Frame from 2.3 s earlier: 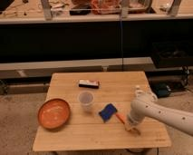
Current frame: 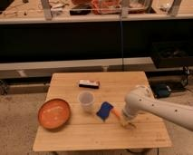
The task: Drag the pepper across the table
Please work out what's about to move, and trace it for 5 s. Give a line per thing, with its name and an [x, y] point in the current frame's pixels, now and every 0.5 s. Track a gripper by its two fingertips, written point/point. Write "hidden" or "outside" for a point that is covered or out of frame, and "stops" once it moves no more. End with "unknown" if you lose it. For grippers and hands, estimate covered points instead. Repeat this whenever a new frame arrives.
orange-red pepper: [122, 118] [123, 118] [123, 117] [123, 115] [123, 112] [124, 110] [125, 108] [125, 107] [125, 105] [125, 102] [123, 100]
robot's right gripper: [123, 123]/[124, 122] [124, 122]/[125, 121] [124, 121]/[125, 120] [125, 120]/[126, 119] [125, 116]/[126, 116] [125, 114]/[126, 113] [126, 113]/[127, 112] [126, 111]/[127, 111] [126, 109]/[127, 108] [126, 106]/[127, 105] [124, 103]/[125, 103]

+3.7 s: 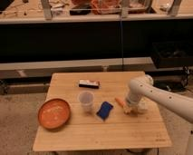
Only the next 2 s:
orange-red pepper: [125, 106] [125, 104] [125, 101] [123, 99] [122, 98]
robot's right gripper: [126, 111]/[127, 110] [126, 108]/[127, 107] [126, 105]/[127, 104] [124, 103]/[125, 102] [123, 101]/[124, 100]

